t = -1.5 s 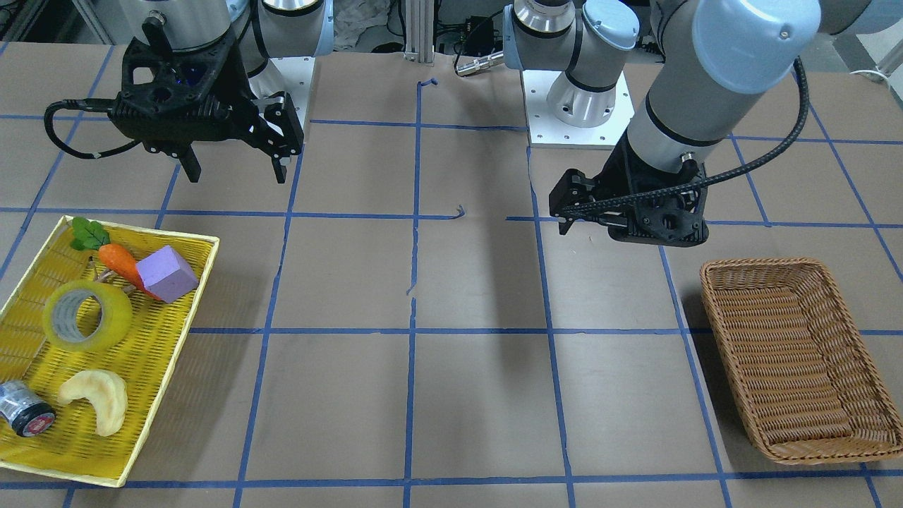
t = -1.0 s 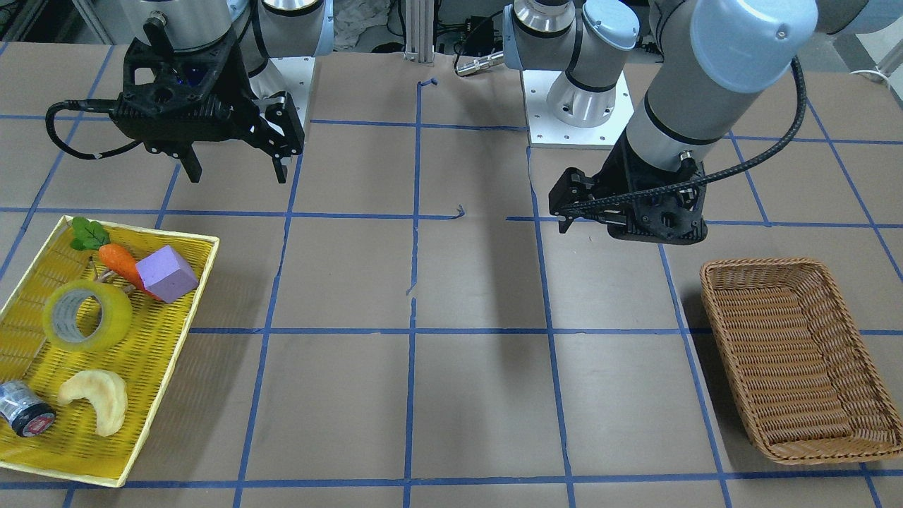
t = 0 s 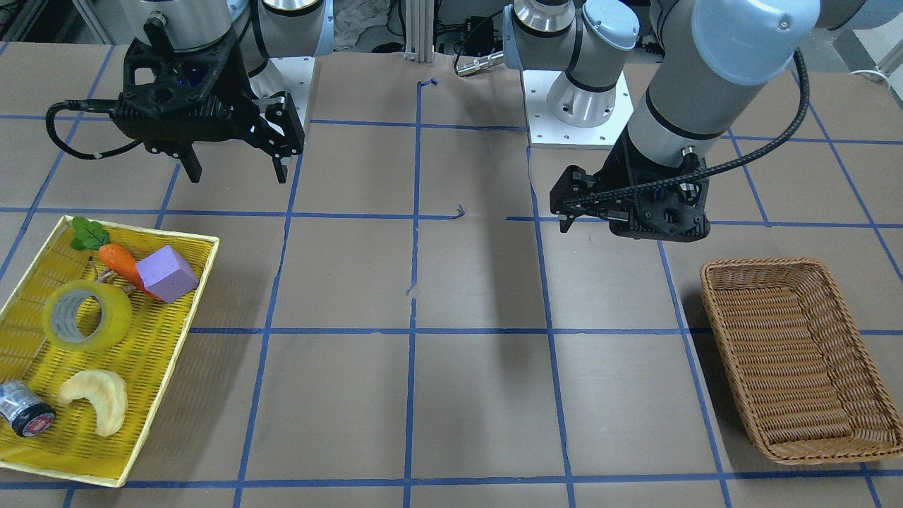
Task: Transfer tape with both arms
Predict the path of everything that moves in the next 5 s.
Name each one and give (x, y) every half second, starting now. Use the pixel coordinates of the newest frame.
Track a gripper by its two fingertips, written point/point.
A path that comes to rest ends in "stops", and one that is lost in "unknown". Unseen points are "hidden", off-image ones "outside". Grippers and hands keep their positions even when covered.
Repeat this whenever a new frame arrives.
yellow tape roll: (88, 315) (88, 315) (88, 315) (88, 315) (88, 315) (88, 315) (88, 315) (88, 318) (88, 322) (88, 327) (192, 329)
robot's right gripper: (281, 178)/(202, 178) (280, 178)/(202, 177) (281, 177)/(203, 176) (267, 187)/(190, 188) (178, 222)/(103, 232) (125, 250)/(64, 274) (126, 277)/(74, 304) (122, 287)/(94, 303) (110, 293)/(98, 300) (169, 308)/(154, 315) (329, 316)/(316, 321)

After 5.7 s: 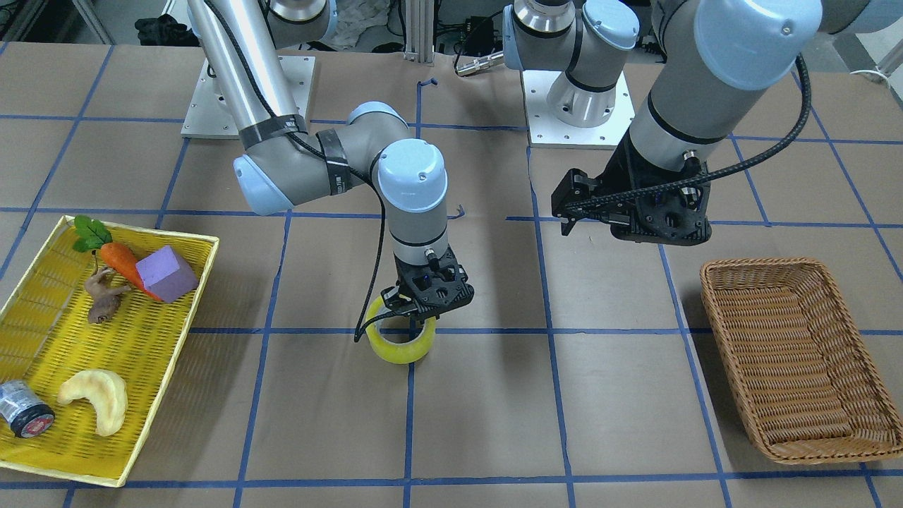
yellow tape roll: (401, 330) (404, 328) (408, 327) (409, 326) (409, 326) (409, 326) (409, 326) (410, 327) (411, 330) (446, 338) (571, 358)
robot's left gripper: (632, 237)/(566, 231) (633, 237)/(566, 231) (632, 237)/(566, 231) (621, 242)/(556, 237) (546, 267)/(483, 264) (481, 304)/(424, 302) (458, 326)/(404, 325) (459, 331)/(409, 328) (449, 334)/(420, 332) (464, 344)/(452, 343) (609, 367)/(596, 366)
robot's right gripper: (434, 313)/(423, 317) (442, 313)/(430, 317) (438, 295)/(383, 309) (327, 244)/(259, 247) (267, 208)/(193, 206) (262, 201)/(186, 199) (262, 200)/(186, 197) stops

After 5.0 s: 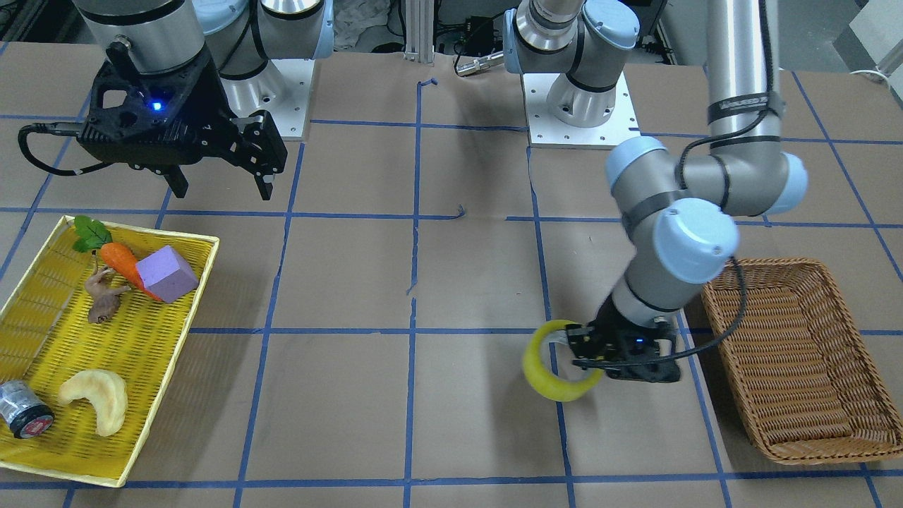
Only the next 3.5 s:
yellow tape roll: (562, 360) (660, 340) (759, 321) (789, 322) (784, 332) (782, 339) stops
robot's left gripper: (592, 366)/(579, 365) (748, 356)/(734, 354) (822, 330)/(809, 328) (821, 339)/(809, 337) (835, 351)/(803, 348) (778, 334)/(721, 334) (676, 275)/(617, 280) (630, 223)/(568, 224)

